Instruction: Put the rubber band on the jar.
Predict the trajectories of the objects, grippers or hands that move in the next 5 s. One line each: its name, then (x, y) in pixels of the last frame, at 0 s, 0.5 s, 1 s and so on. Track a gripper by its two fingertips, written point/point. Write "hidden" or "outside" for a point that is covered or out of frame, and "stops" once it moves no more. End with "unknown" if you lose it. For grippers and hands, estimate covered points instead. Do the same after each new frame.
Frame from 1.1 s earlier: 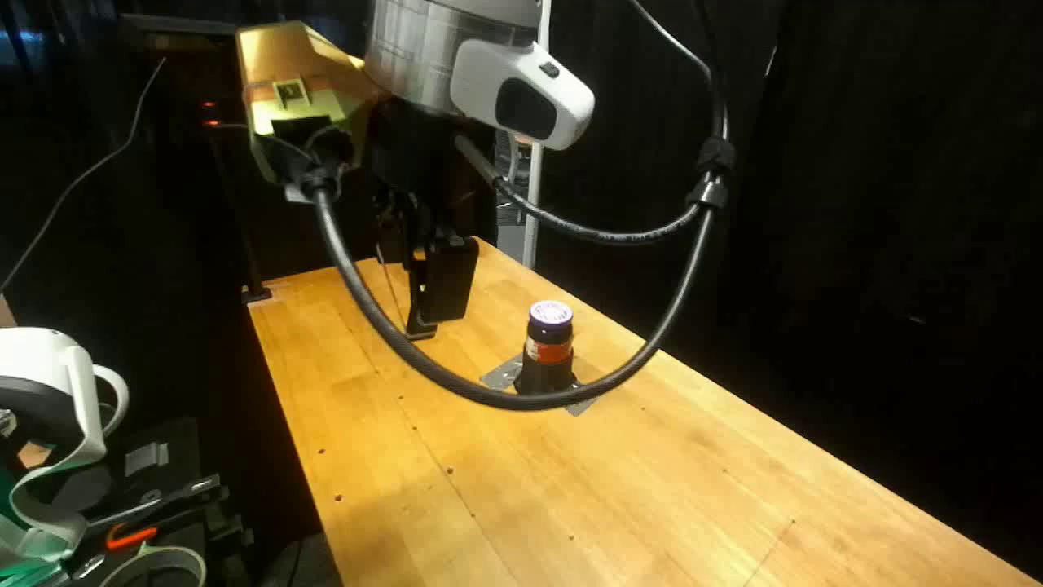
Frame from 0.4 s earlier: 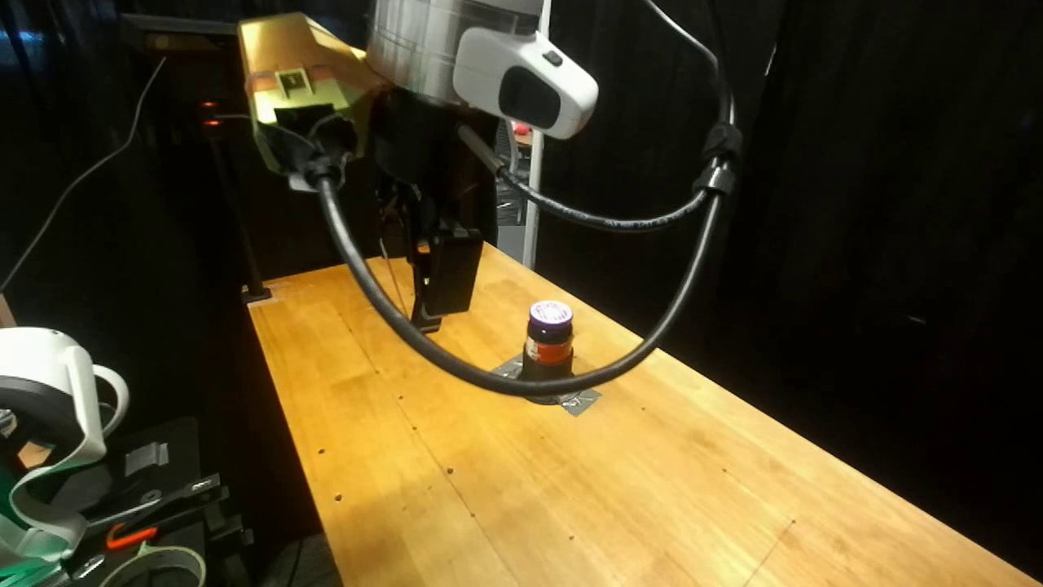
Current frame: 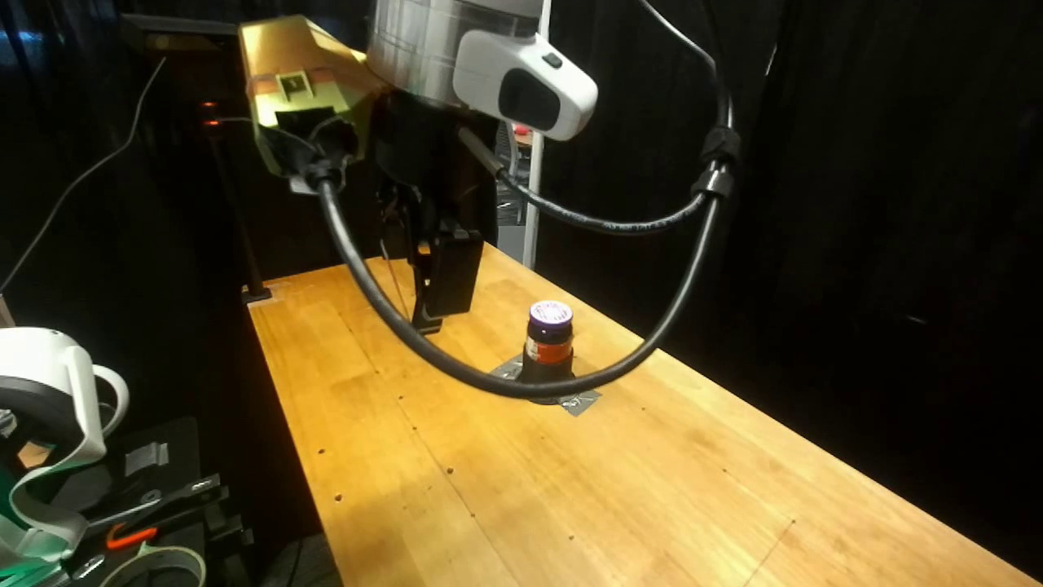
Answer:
thin tan rubber band: (407, 289) (463, 202) (515, 213) (565, 249) (577, 290) (570, 308) (560, 313) (562, 313) (554, 317) (547, 319) (529, 333)
gripper: (425, 333)/(395, 263) (483, 223)/(452, 184) (534, 233)/(507, 211) (595, 268)/(561, 243) (598, 314)/(563, 285) (588, 334)/(553, 303) (576, 336)/(541, 305) (580, 336)/(544, 305) (573, 340)/(538, 308) (563, 345)/(528, 311) (546, 355)/(513, 319)

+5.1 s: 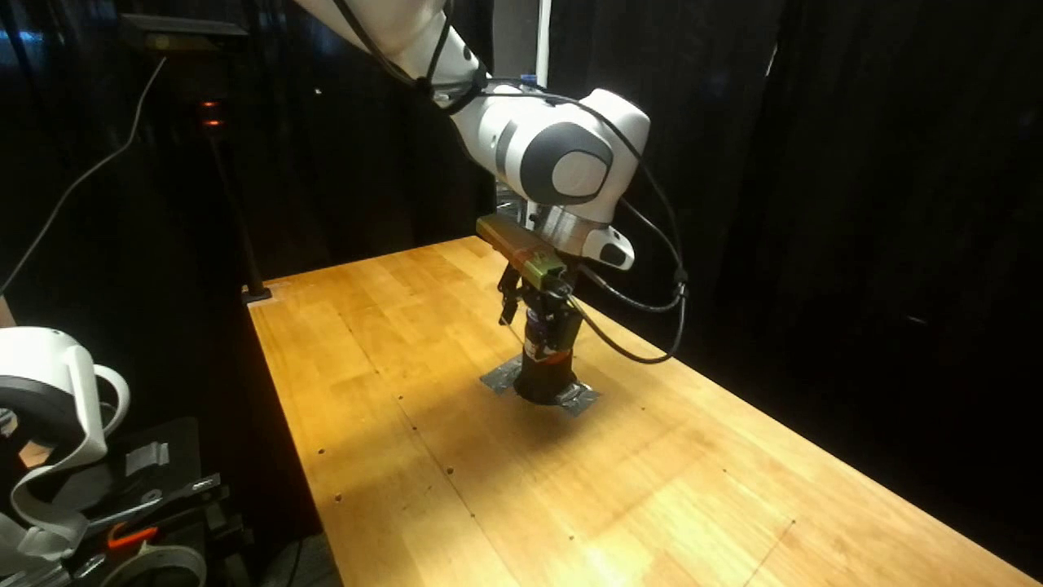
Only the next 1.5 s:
thin tan rubber band: (523, 338) (538, 335) (545, 336) (548, 340)
gripper: (538, 362)/(506, 325) (536, 354)/(521, 338) (507, 357)/(506, 356) (508, 330)/(507, 330)

